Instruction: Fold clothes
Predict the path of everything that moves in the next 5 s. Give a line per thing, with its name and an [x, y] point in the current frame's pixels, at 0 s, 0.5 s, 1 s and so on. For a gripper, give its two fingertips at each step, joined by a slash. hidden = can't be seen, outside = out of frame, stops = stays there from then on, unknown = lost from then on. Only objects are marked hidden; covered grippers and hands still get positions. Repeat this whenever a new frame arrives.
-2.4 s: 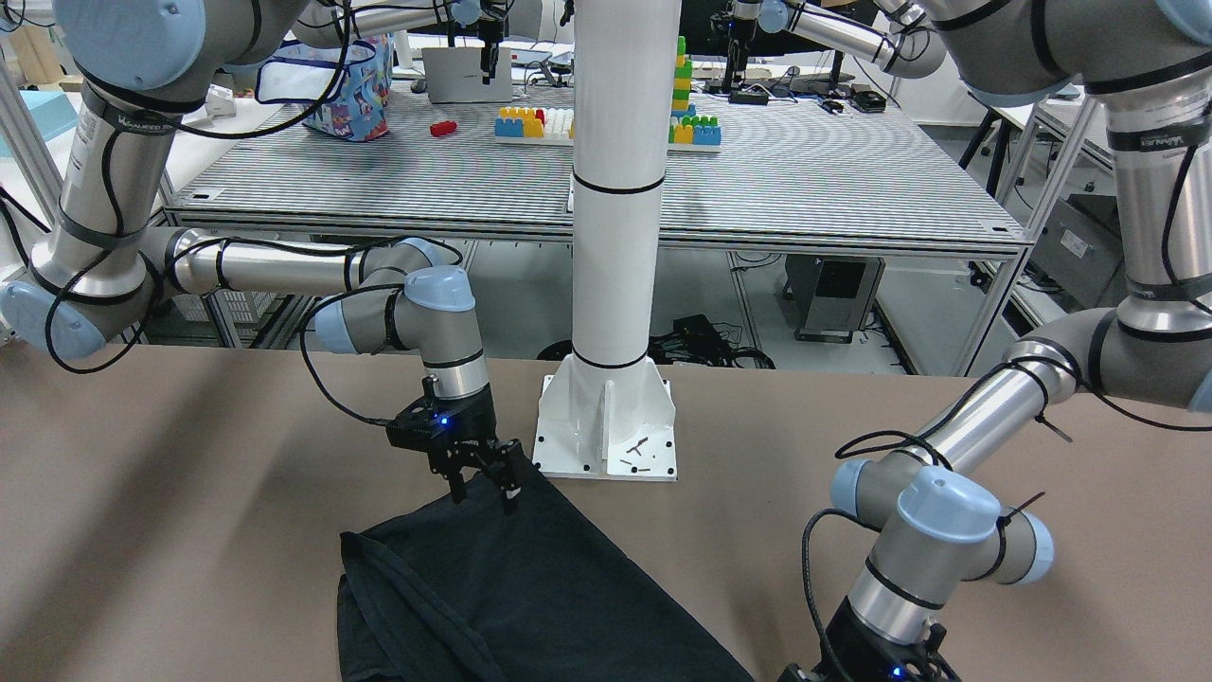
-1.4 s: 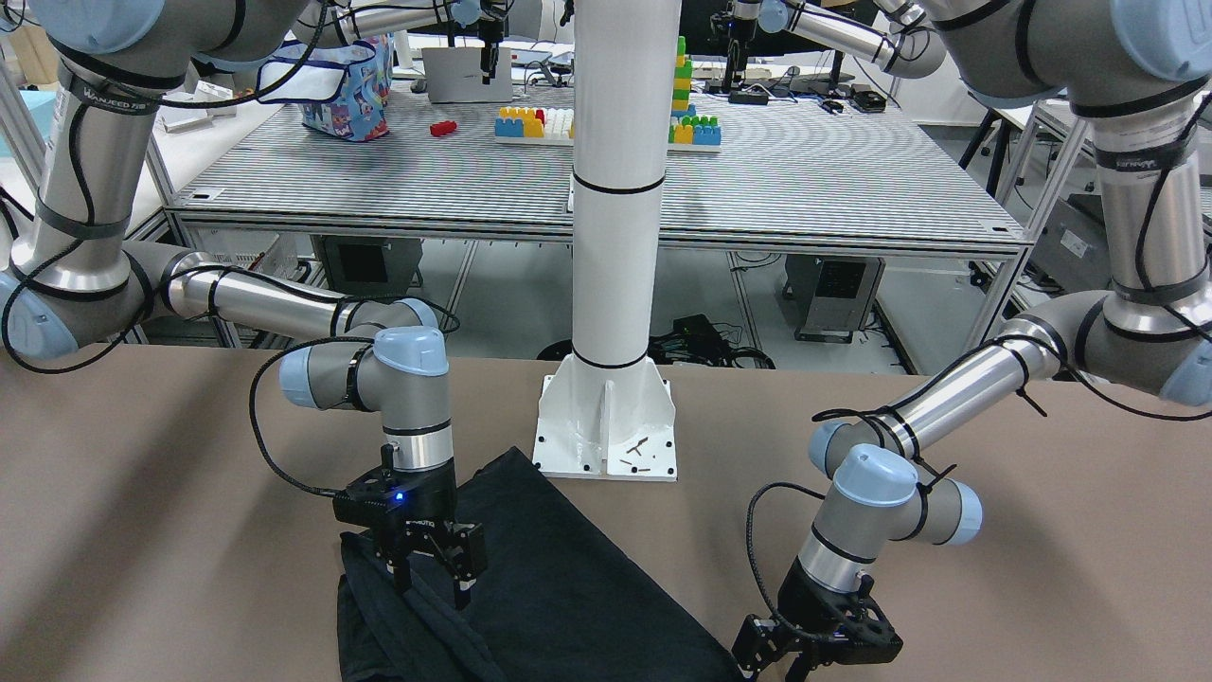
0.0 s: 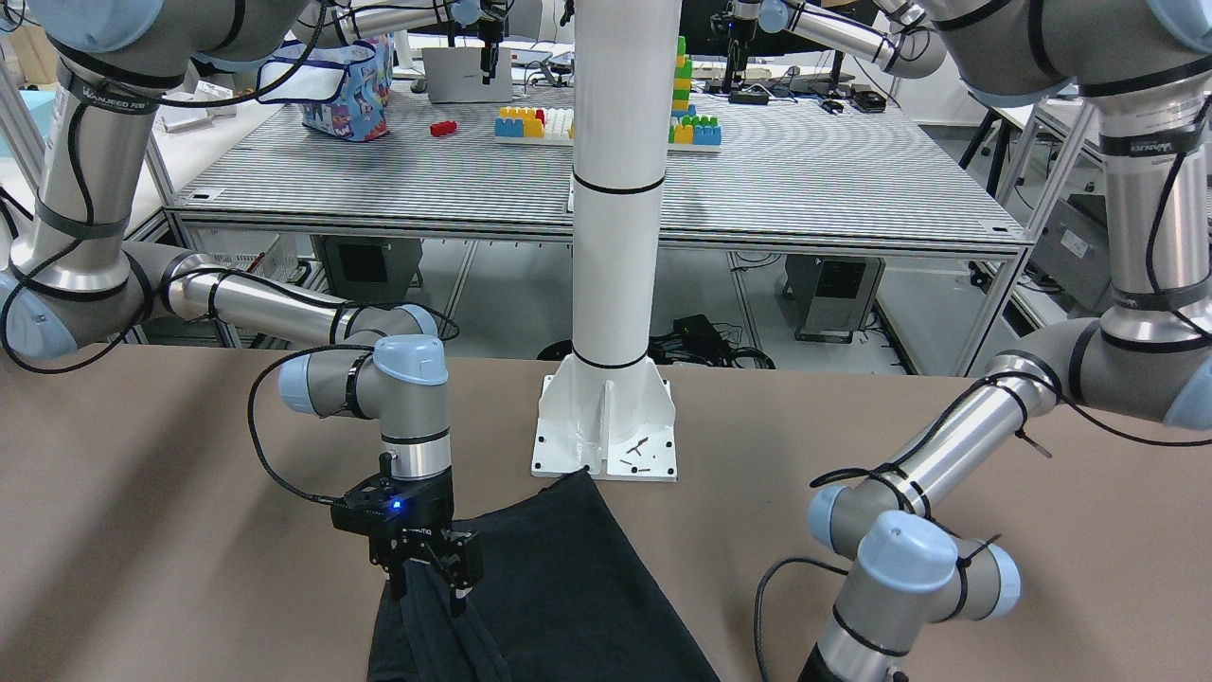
black garment: [543, 602] [557, 614] [570, 625] stops
left gripper: [398, 597]/[458, 614] [408, 600]/[469, 616] [419, 604]/[479, 619] [460, 587]/[508, 595] [508, 566]/[541, 567] [511, 569]/[545, 569] [510, 573]/[547, 573] [520, 575]/[537, 575] [524, 577]/[535, 577] [526, 577]/[537, 577] [510, 574]/[526, 574]

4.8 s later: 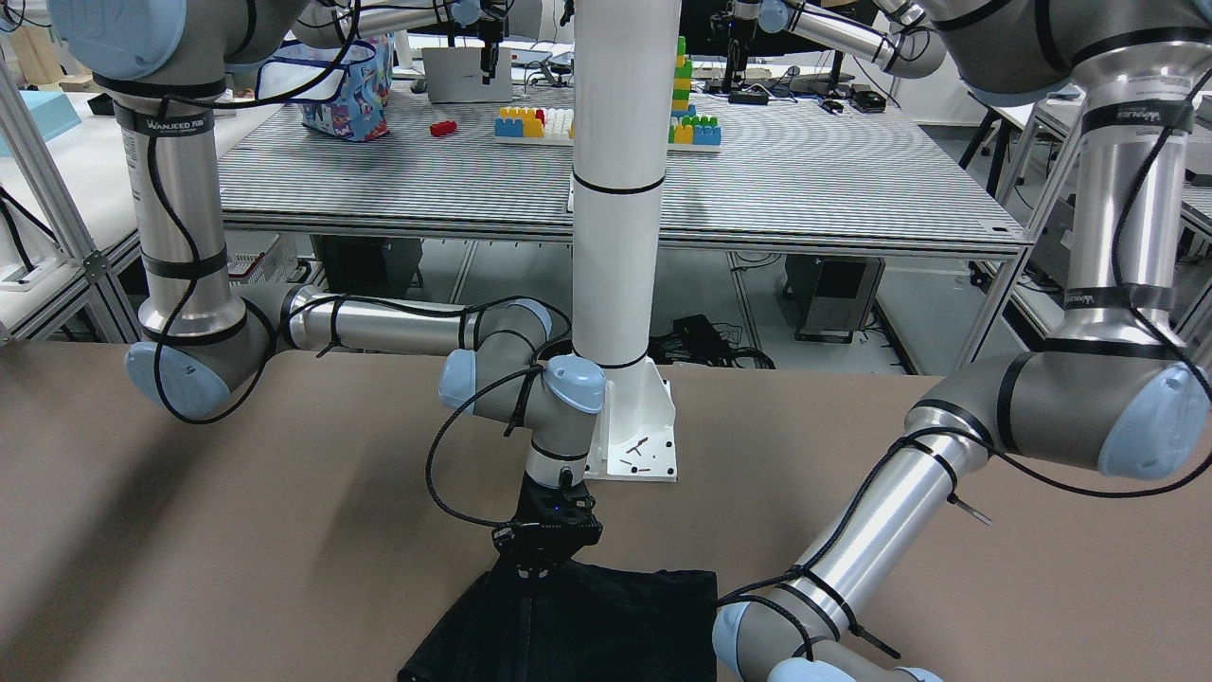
black garment: [572, 627] [558, 620] [544, 614] [532, 608] stops
left gripper: [526, 578]/[538, 578] [484, 569]/[508, 567] [442, 559]/[479, 557] [405, 556]/[453, 552] [400, 593]/[458, 589] [395, 629]/[462, 627] [376, 659]/[451, 656] [312, 663]/[392, 657] outside outside outside

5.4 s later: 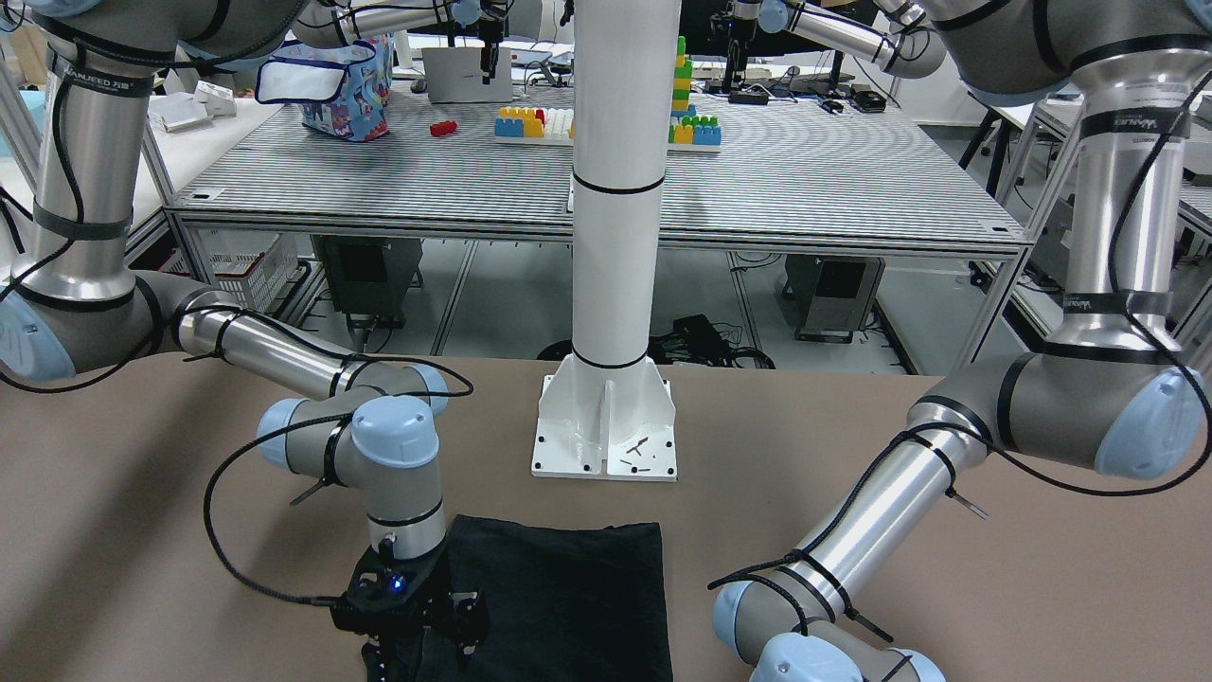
left gripper: [388, 663]/[466, 663] [410, 609]/[469, 610] [431, 555]/[472, 557] [443, 525]/[471, 526] [437, 535]/[464, 535] [431, 546]/[456, 543] [434, 547]/[455, 543] [446, 537]/[461, 535] [456, 529]/[466, 527] stops

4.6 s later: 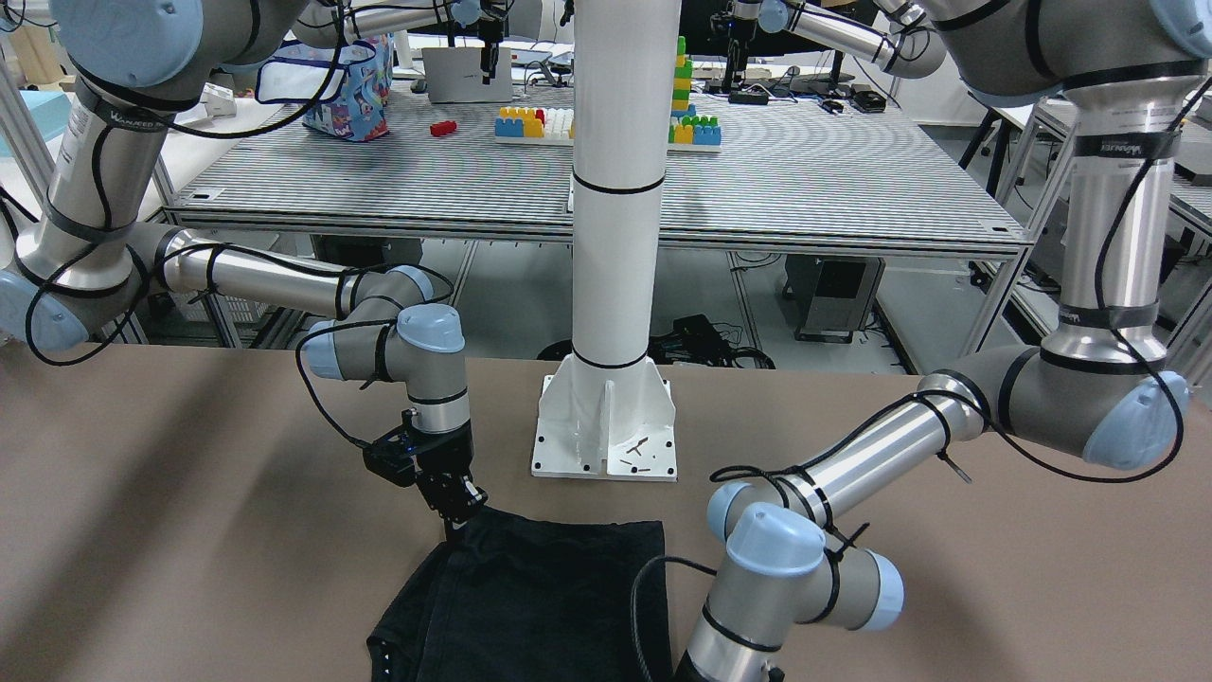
right gripper: outside outside [655, 540]/[682, 548] [651, 532]/[675, 540] [647, 519]/[664, 526] [651, 500]/[658, 504] [648, 462]/[655, 466] outside outside outside outside

